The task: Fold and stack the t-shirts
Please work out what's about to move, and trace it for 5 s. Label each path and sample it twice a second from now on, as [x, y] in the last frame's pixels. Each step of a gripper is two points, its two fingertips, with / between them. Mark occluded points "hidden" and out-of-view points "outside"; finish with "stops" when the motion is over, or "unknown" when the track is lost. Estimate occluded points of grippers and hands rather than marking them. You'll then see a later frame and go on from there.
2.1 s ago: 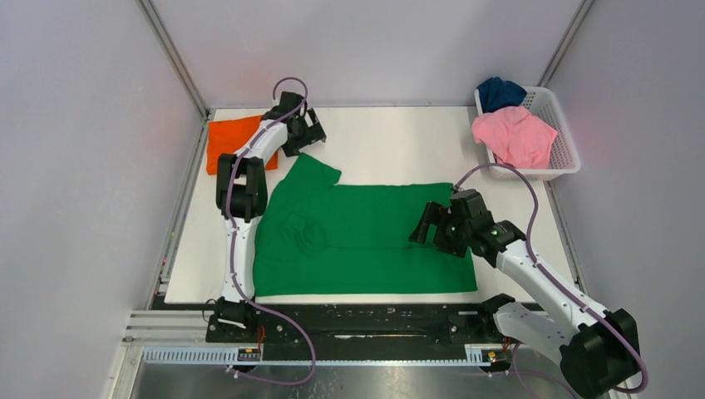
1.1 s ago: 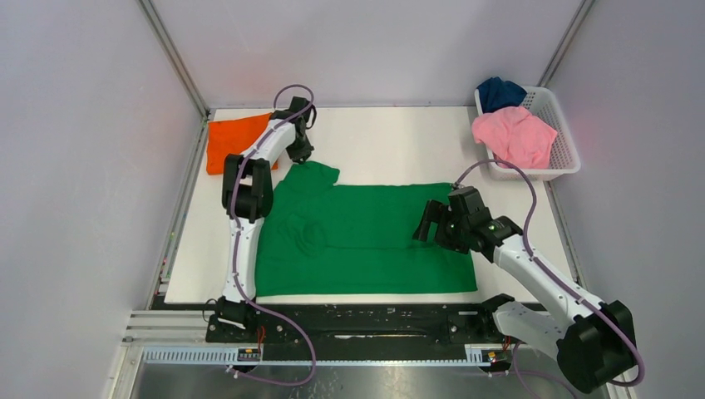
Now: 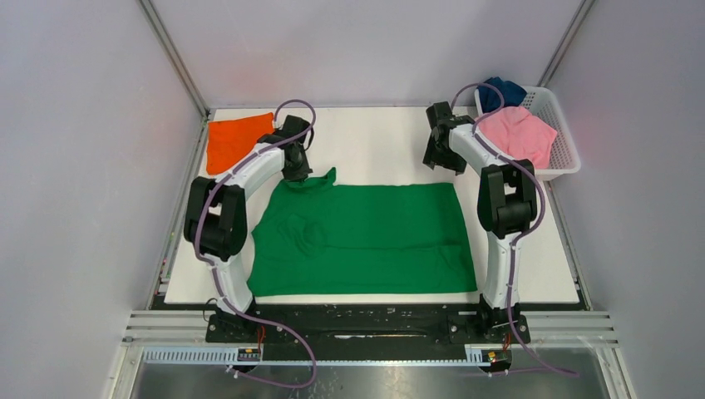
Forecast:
green t-shirt: [359, 238] [359, 238] [360, 239] [360, 239] [360, 239] [360, 239] [360, 240] [361, 242] [360, 248] [360, 253] [361, 254]
robot's left gripper: [301, 179]/[301, 179] [299, 179]/[300, 179] [298, 178]/[299, 178] [295, 176]/[295, 176] [295, 176]/[295, 176] [295, 176]/[296, 176] [295, 177]/[296, 177] [291, 186]/[291, 186] [283, 210]/[283, 210] [273, 227]/[274, 227] [265, 255]/[278, 245]
robot's right gripper: [435, 168]/[457, 173] [439, 178]/[458, 183] [423, 174]/[445, 182] [437, 187]/[449, 174] [446, 191]/[456, 179] [448, 190]/[455, 181] [448, 188]/[449, 186] [453, 194]/[453, 194] [457, 202]/[457, 202] [462, 214]/[462, 213] [468, 239]/[473, 232]

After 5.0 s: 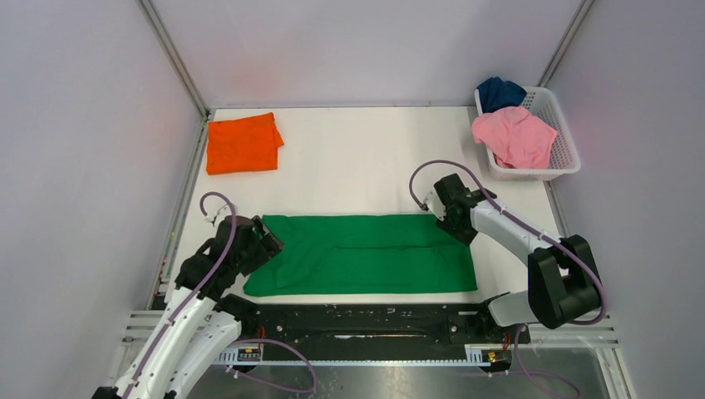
green t-shirt: [361, 255] [361, 255] [369, 244] [374, 231] [375, 220] [376, 209] [377, 206] [377, 206] [377, 206] [375, 201] [373, 193]
robot's left gripper: [261, 258]/[282, 243] [275, 240]/[300, 223] [305, 235]/[326, 215] [341, 166]/[358, 147] [373, 147]/[384, 125] [376, 132]/[387, 113] [363, 147]/[384, 140] [334, 278]/[359, 278] [346, 287]/[356, 286] [348, 291]/[348, 291] [351, 260]/[351, 260]
robot's right gripper: [469, 240]/[475, 231] [460, 202]/[493, 191] [418, 209]/[446, 213] [403, 226]/[428, 234] [360, 264]/[383, 267] [392, 246]/[419, 250] [413, 264]/[442, 269] [418, 273]/[446, 278] [418, 274]/[439, 279] [422, 285]/[422, 285] [414, 266]/[414, 266]

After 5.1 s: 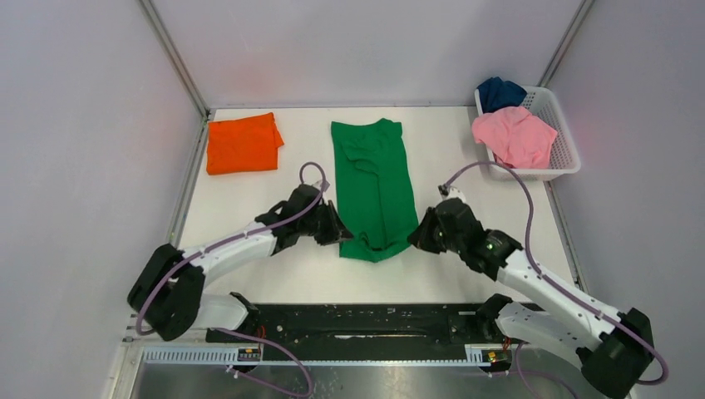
green t-shirt: [372, 191] [373, 180] [373, 176] [373, 176] [373, 176] [373, 178] [375, 201] [377, 218] [378, 215] [380, 204] [381, 198]
robot's left gripper: [352, 237]/[353, 237] [344, 189]/[344, 188] [338, 178]/[347, 174] [320, 207]/[344, 195] [338, 228]/[349, 223] [346, 228]/[346, 228] [342, 249]/[343, 249] [341, 242]/[341, 242] [335, 195]/[336, 195] [337, 177]/[338, 176] [326, 169]/[348, 155]
robot's right gripper: [409, 238]/[409, 238] [404, 180]/[404, 180] [398, 166]/[407, 171] [404, 193]/[427, 203] [409, 220]/[423, 227] [411, 219]/[413, 221] [417, 250]/[417, 250] [424, 244]/[424, 244] [418, 195]/[418, 195] [414, 173]/[414, 173] [408, 149]/[425, 166]

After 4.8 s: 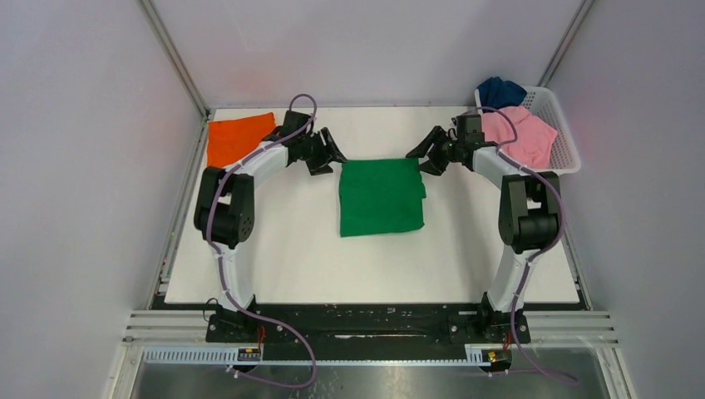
green t-shirt: [381, 197] [381, 198] [377, 210] [373, 223] [373, 233] [388, 236] [358, 208] [306, 166] [265, 137] [255, 132] [248, 134]
robot's left gripper: [332, 170]/[346, 161] [333, 167]/[355, 153] [351, 187]/[372, 173] [331, 220]/[354, 207] [311, 232]/[335, 221] [345, 226]/[357, 222] [339, 195]/[340, 195] [276, 143]/[277, 143] [238, 111]/[240, 111] [227, 98]/[229, 98] [216, 108]/[217, 108]
robot's right gripper: [407, 155]/[416, 167] [409, 154]/[428, 170] [403, 183]/[424, 196] [396, 227]/[399, 228] [389, 222]/[412, 232] [419, 213]/[447, 221] [438, 218]/[467, 226] [447, 218]/[477, 227] stops

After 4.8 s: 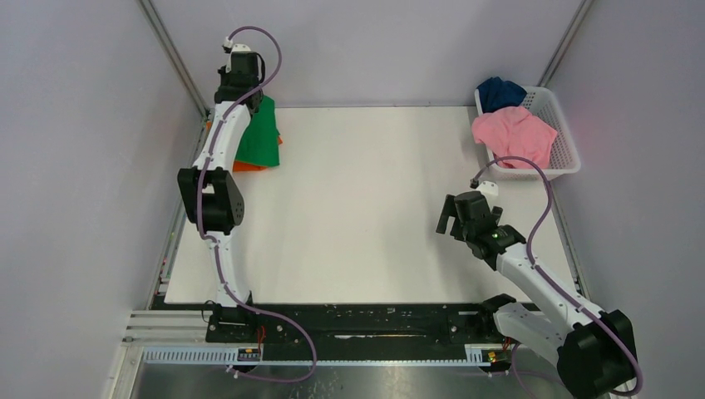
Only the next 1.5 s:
green t-shirt: [251, 131] [245, 138] [239, 144] [238, 144]
robot's left gripper: [222, 100]/[224, 100] [197, 122]/[222, 120] [215, 119]/[245, 107] [280, 214]/[310, 209]

